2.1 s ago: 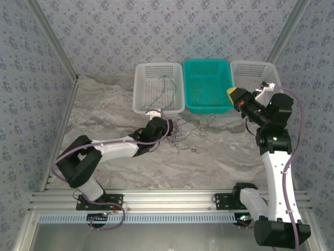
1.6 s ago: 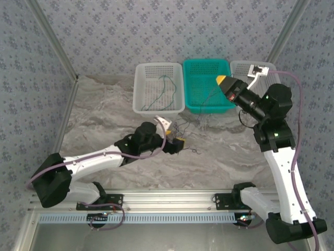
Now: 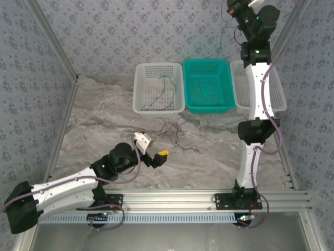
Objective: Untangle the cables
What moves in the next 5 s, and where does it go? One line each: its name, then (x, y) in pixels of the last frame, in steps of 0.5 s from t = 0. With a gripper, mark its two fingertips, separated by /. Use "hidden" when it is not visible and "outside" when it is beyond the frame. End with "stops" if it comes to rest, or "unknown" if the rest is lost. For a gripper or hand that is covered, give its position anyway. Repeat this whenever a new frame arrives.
black cable: (218, 60) (207, 78) (206, 87) (209, 89) stops
black cable: (174, 130) (174, 130) (174, 130) (174, 130) (174, 130) (175, 130) (175, 131) (174, 132) (172, 133) (170, 135) (167, 136)
white cable: (174, 136) (174, 136) (174, 136) (174, 136) (174, 136) (177, 138) (182, 142) (180, 144) (178, 144) (177, 146) (182, 144)
robot's left gripper: (154, 137)/(168, 150) (148, 138)/(162, 151) (146, 139)/(162, 150) (147, 133)/(164, 133) (151, 133)/(166, 131) (149, 137)/(164, 135) (154, 127)/(168, 131) (152, 127)/(165, 132) (151, 123)/(162, 130) (150, 119)/(161, 130) (152, 121)/(152, 121)
robot's right gripper: outside (204, 47)/(204, 47) (215, 72)/(219, 79) (208, 74)/(222, 83) (177, 134)/(191, 136) (180, 138)/(183, 139) (181, 133)/(181, 133) (181, 133)/(181, 133) (177, 131)/(177, 131) (175, 133)/(176, 133) (179, 132)/(180, 132)

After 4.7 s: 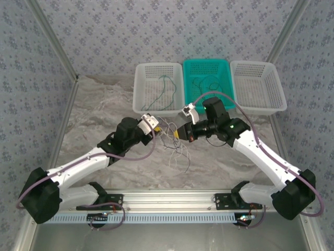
black cable: (169, 136) (165, 137) (162, 140) (159, 139) (156, 138) (170, 120) (193, 93) (206, 77) (202, 79) (198, 82) (196, 83)
black cable: (181, 147) (188, 144) (193, 147) stops
white cable: (177, 146) (185, 142) (190, 150) stops
robot's left gripper: (153, 121)/(158, 127) (144, 117)/(144, 117) (142, 118)/(142, 118) (151, 120)/(151, 120) (145, 117)/(146, 117) (144, 116)/(153, 122) (156, 129)/(163, 145) (157, 131)/(165, 147) (152, 129)/(163, 142) (150, 128)/(166, 133) (154, 127)/(171, 131)
robot's right gripper: (175, 134)/(175, 134) (188, 137)/(189, 137) (189, 145)/(199, 145) (163, 133)/(172, 122) (160, 123)/(160, 123) (170, 99)/(171, 99) (215, 42)/(215, 42) (213, 46)/(214, 47) (205, 69)/(213, 73) (206, 93)/(216, 95) (194, 138)/(205, 139)

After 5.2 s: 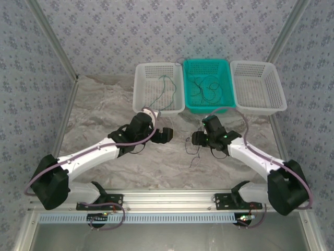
black cable: (194, 148) (194, 148) (185, 141) (178, 145) (173, 143) (172, 128) (159, 124) (155, 125) (161, 129) (151, 124) (150, 123)
white cable: (191, 153) (191, 152) (191, 150) (187, 152) (179, 150) (179, 144) (174, 140) (169, 137) (170, 136) (179, 145) (185, 154)
white cable: (167, 129) (167, 129) (169, 129) (169, 130) (169, 131) (168, 131) (164, 133) stops
robot's left gripper: (154, 128)/(171, 131) (155, 128)/(171, 131) (157, 128)/(172, 135) (166, 123)/(179, 131) (173, 122)/(173, 122) (174, 115)/(174, 115) (139, 97)/(139, 97) (150, 107)/(151, 107) (159, 113)/(160, 113) (136, 111)/(136, 111) (129, 108)/(130, 108)
robot's right gripper: (195, 138)/(205, 140) (197, 133)/(198, 133) (186, 130)/(186, 130) (180, 133)/(180, 132) (176, 137)/(184, 132) (175, 146)/(179, 144) (186, 146)/(186, 146) (174, 137)/(184, 129) (164, 138)/(169, 125) (170, 135)/(170, 135) (195, 137)/(199, 136)

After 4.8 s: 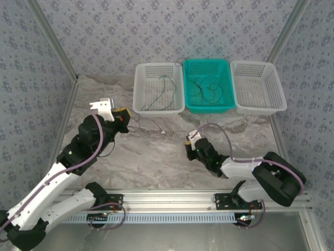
black cable: (143, 120) (158, 125) (163, 138) (167, 135) (186, 125) (209, 97) (212, 85) (211, 91) stops
robot's left gripper: (127, 109)/(127, 109) (148, 109)/(148, 109) (168, 115)/(168, 115) (157, 115)/(157, 115) (120, 114)/(129, 113) (138, 116)/(152, 124) (146, 122)/(159, 135) (147, 126)/(160, 136) (152, 131)/(166, 138) (162, 129)/(176, 139) (160, 130)/(176, 139)
robot's right gripper: (187, 143)/(188, 142) (188, 132)/(201, 128) (170, 130)/(177, 117) (171, 121)/(171, 121) (191, 116)/(191, 116) (213, 70)/(214, 70) (214, 62)/(216, 63) (207, 75)/(218, 80) (202, 123)/(213, 128) (197, 133)/(206, 137) (202, 130)/(202, 130)

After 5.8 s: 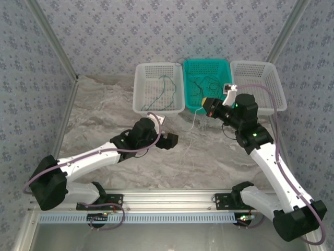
white cable: (190, 141) (195, 126) (201, 110) (193, 119) (185, 127) (183, 125) (184, 118) (198, 92) (228, 84) (240, 85) (246, 87)
robot's left gripper: (161, 130)/(177, 136) (184, 122)/(198, 132) (173, 125)/(178, 126) (174, 112)/(174, 112) (178, 111)/(178, 112) (180, 116)/(181, 116) (172, 112)/(179, 116) (158, 121)/(167, 123) (161, 121)/(174, 132) (151, 124)/(165, 137) (147, 126)/(162, 137)
robot's right gripper: (203, 100)/(203, 100) (192, 96)/(192, 96) (229, 82)/(229, 82) (222, 136)/(224, 139) (201, 122)/(211, 121) (178, 128)/(184, 120) (187, 118)/(187, 118) (212, 97)/(212, 97) (236, 68)/(237, 68) (243, 52)/(243, 52) (247, 72)/(259, 74)

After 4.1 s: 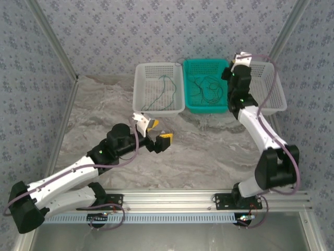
white cable: (235, 84) (241, 86) (248, 88) (250, 89) stops
white cable: (167, 137) (167, 137) (167, 137) (167, 137) (167, 137) (167, 137) (177, 136) (175, 125) (188, 126) (226, 99) (235, 88)
robot's left gripper: (159, 123)/(172, 135) (149, 125)/(163, 138) (148, 126)/(163, 137) (135, 127)/(153, 128) (132, 138)/(147, 133) (132, 143)/(146, 137) (145, 129)/(159, 129) (160, 121)/(173, 124) (137, 118)/(144, 116) (138, 119)/(148, 119) (143, 121)/(156, 128)
robot's right gripper: (236, 62)/(236, 62) (246, 57)/(246, 57) (246, 70)/(260, 73) (207, 91)/(222, 93) (177, 142)/(191, 144) (183, 146)/(183, 146) (180, 130)/(180, 130) (173, 127)/(173, 127) (193, 118)/(193, 118) (222, 99)/(223, 99) (241, 70)/(241, 70)

